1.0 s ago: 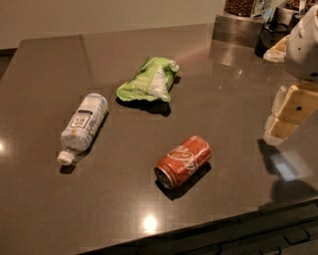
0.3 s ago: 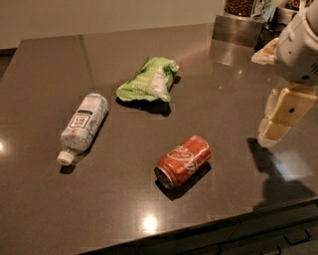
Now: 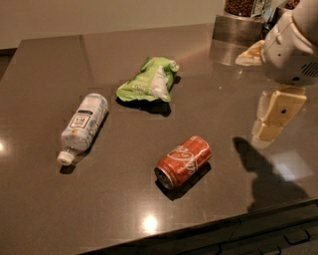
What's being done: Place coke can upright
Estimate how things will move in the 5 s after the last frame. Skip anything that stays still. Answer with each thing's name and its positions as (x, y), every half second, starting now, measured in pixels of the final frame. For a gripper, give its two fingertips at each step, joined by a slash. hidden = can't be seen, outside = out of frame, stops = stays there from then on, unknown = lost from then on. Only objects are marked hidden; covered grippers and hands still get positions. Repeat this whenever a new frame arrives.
red coke can: (183, 162) (183, 162) (183, 162) (183, 162) (183, 162) (183, 162) (183, 162) (184, 161) (188, 152) (191, 136) (190, 126)
robot gripper: (237, 62)/(257, 146) (212, 67)/(249, 148) (193, 78)/(242, 157) (176, 94)/(234, 171) (159, 117)/(223, 190) (151, 130)/(216, 198) (152, 140)/(204, 195) (159, 147)/(190, 187) (165, 141)/(188, 174) (169, 123)/(184, 154) (172, 107)/(180, 139)

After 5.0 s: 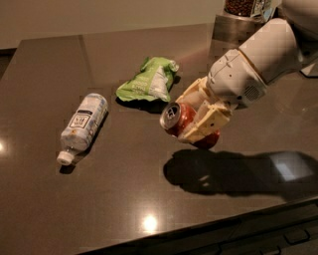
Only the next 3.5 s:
red coke can: (190, 126) (185, 122) (184, 121) (184, 123) (185, 125) (188, 127) (189, 129) (189, 132)
robot gripper: (172, 107)/(180, 139) (173, 100)/(174, 131) (176, 99)/(172, 129) (179, 100)/(172, 131) (183, 102)/(173, 131) (187, 104)/(176, 131) (190, 107)/(177, 133) (189, 110)/(177, 137)

